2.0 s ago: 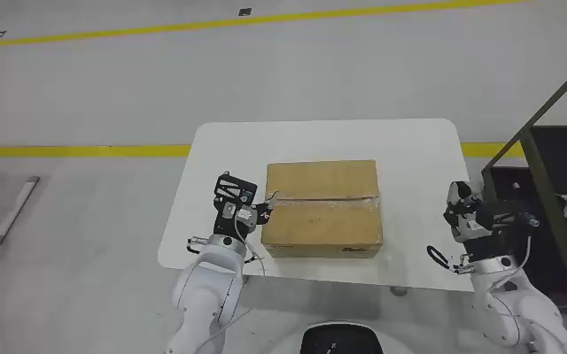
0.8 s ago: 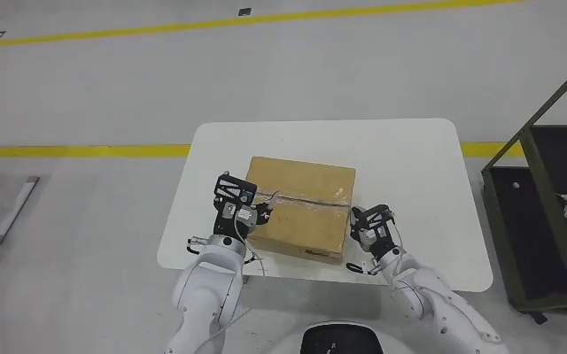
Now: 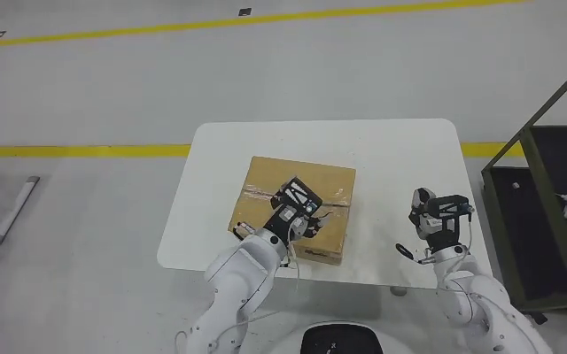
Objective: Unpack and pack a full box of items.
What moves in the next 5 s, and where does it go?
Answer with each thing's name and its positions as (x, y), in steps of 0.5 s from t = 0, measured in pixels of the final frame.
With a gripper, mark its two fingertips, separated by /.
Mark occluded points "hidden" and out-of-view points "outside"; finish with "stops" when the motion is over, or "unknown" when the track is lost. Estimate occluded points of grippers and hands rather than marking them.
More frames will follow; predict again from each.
clear packing tape strip: (296, 198) (296, 198) (296, 198) (294, 198) (285, 196) (267, 192) (223, 181) (199, 185) (190, 189) (232, 188) (233, 189)
robot's left gripper: (288, 176)/(333, 218) (306, 184)/(349, 226) (310, 188)/(350, 224) (315, 193)/(342, 216) (321, 198)/(321, 198) (296, 181)/(297, 182) (189, 172)/(190, 172) (141, 174)/(142, 174) (110, 187)/(169, 186) (175, 195)/(223, 214) (217, 210)/(218, 211)
robot's right gripper: (413, 189)/(414, 189) (413, 189)/(413, 189) (413, 189)/(413, 189) (413, 189)/(413, 189) (413, 189)/(413, 189) (405, 188)/(405, 187) (377, 191)/(377, 191) (361, 199)/(361, 199) (363, 199)/(364, 199) (378, 194)/(378, 194) (391, 195)/(391, 194)

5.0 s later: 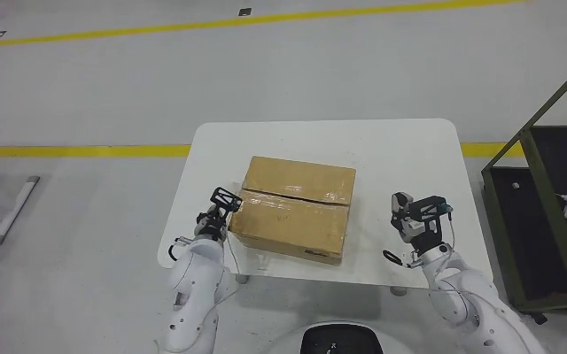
brown cardboard box: (294, 210) (321, 201) (327, 199) (326, 201) (325, 202) (325, 202) (325, 202) (325, 202) (325, 198) (326, 202) (329, 211)
clear packing tape strip: (233, 189) (245, 196) (247, 200) (249, 204) stops
robot's left gripper: (217, 210)/(218, 211) (258, 217)/(260, 218) (222, 177)/(269, 202) (236, 156)/(287, 184) (277, 150)/(322, 189) (290, 155)/(326, 196) (300, 155)/(329, 196) (295, 153)/(323, 193) (301, 155)/(324, 188) (317, 174)/(318, 175) (317, 179)/(323, 190)
robot's right gripper: (391, 195)/(391, 194) (406, 188)/(407, 187) (419, 182)/(419, 182) (381, 204)/(382, 204) (414, 187)/(414, 186) (413, 190)/(414, 190) (420, 191)/(420, 191) (418, 192)/(418, 192) (418, 192)/(418, 192) (421, 188)/(421, 188) (426, 184)/(426, 184)

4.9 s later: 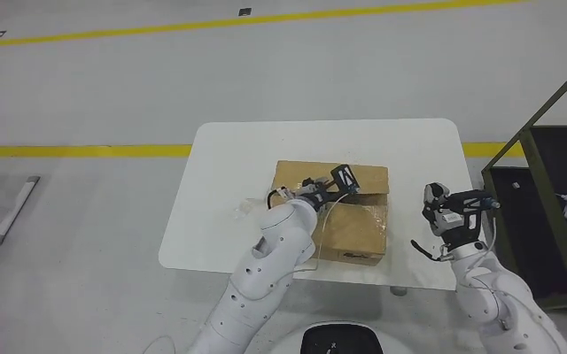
brown cardboard box: (329, 212) (330, 210) (330, 197) (330, 197) (330, 197) (330, 197) (330, 197) (330, 197) (330, 198) (333, 193) (334, 192)
robot's left gripper: (321, 184)/(323, 187) (304, 124)/(328, 166) (302, 114)/(325, 155) (303, 117)/(329, 157) (283, 140)/(321, 178) (273, 153)/(319, 188) (273, 153)/(319, 188) (273, 153)/(319, 188) (273, 153)/(319, 188) (264, 150)/(312, 183) (276, 159)/(314, 201)
robot's right gripper: (425, 184)/(425, 184) (436, 179)/(437, 179) (445, 184)/(445, 184) (439, 184)/(439, 184) (405, 200)/(405, 200) (396, 202)/(400, 200) (370, 222)/(393, 209) (364, 220)/(389, 203) (365, 214)/(371, 210) (380, 206)/(380, 205) (386, 206)/(388, 204)

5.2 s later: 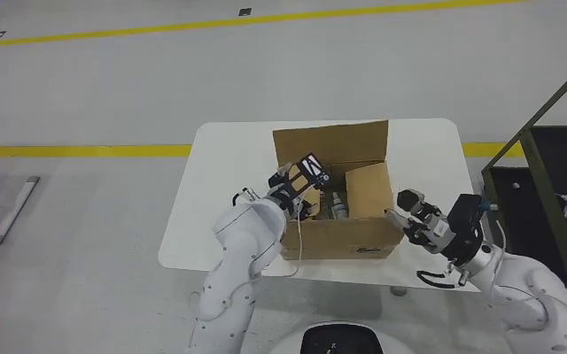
brown cardboard box: (335, 192) (335, 200) (336, 208) (336, 207) (336, 205) (337, 204) (339, 204) (334, 202) (328, 201) stops
robot's left gripper: (282, 165)/(317, 210) (301, 179)/(329, 232) (276, 175)/(314, 221) (300, 174)/(333, 220) (297, 181)/(325, 224) (296, 191)/(307, 204) (302, 187)/(302, 187) (243, 167)/(281, 194) (219, 164)/(264, 191) (213, 167)/(255, 195) (210, 140)/(260, 169)
robot's right gripper: (383, 214)/(399, 193) (383, 210)/(401, 191) (360, 248)/(361, 248) (416, 190)/(416, 190) (393, 198)/(394, 198) (386, 201)/(386, 201) (380, 201)/(381, 200) (375, 204)/(376, 204) (380, 206)/(380, 206) (377, 206)/(378, 206) (423, 189)/(423, 189)

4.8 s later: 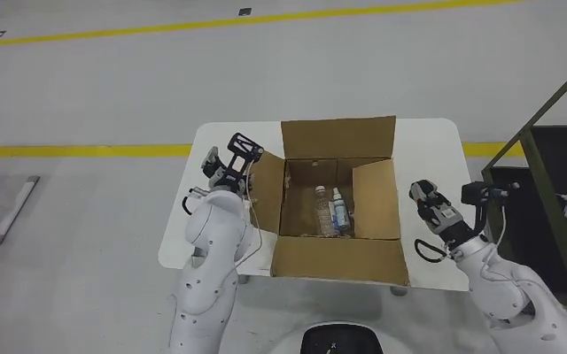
brown cardboard box: (329, 200) (329, 200) (325, 201) (325, 201) (325, 201) (325, 201) (324, 201) (326, 201) (332, 201) (338, 201) (340, 201)
robot's left gripper: (207, 152)/(254, 179) (248, 133)/(299, 168) (312, 152)/(355, 195) (327, 165)/(374, 200) (342, 188)/(384, 200) (340, 198)/(377, 195) (340, 208)/(373, 198) (355, 201)/(380, 186) (396, 208)/(427, 206) (401, 217)/(436, 220) (398, 215)/(433, 217)
robot's right gripper: (410, 183)/(410, 183) (403, 207)/(404, 207) (390, 213)/(390, 213) (404, 210)/(404, 210) (403, 212)/(403, 212) (389, 217)/(389, 217) (384, 218)/(384, 218) (386, 212)/(389, 210) (438, 178)/(454, 189) (440, 181)/(448, 186) (429, 189)/(433, 192)

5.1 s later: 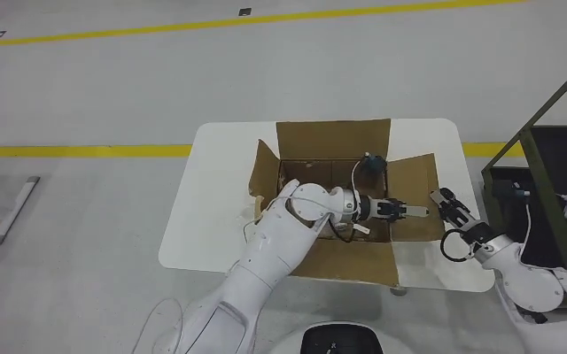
brown cardboard box: (340, 201) (338, 202) (337, 202) (336, 202) (335, 203) (334, 203) (333, 203) (337, 202) (361, 199) stops
clear plastic water bottle: (322, 212) (321, 212) (320, 213) (320, 213) (319, 213) hidden hidden hidden (327, 196) (310, 178) (273, 164)
small white spray bottle: (338, 212) (336, 212) (335, 212) (335, 212) (334, 212) (333, 213) (332, 213) (334, 212) (350, 211) stops
round metal flange: hidden (352, 216) (351, 216) (350, 217) (349, 217) (348, 217) (347, 217) (349, 216) (369, 212) stops
robot's left gripper: (394, 211)/(429, 214) (319, 200)/(362, 197) (291, 204)/(338, 210) (288, 204)/(334, 211) (290, 206)/(335, 214) (289, 207)/(331, 215) (288, 211)/(328, 219) (300, 210)/(322, 214) (311, 191)/(335, 195) (295, 175)/(322, 179) (244, 162)/(274, 163)
robot's right gripper: (430, 191)/(430, 191) (426, 192)/(426, 192) (425, 192)/(425, 192) (425, 193)/(425, 194) (424, 195)/(424, 195) (422, 196)/(422, 196) (421, 196)/(421, 196) (427, 191)/(427, 191) (451, 179)/(453, 180) (478, 161)/(506, 164) (399, 190)/(412, 183)

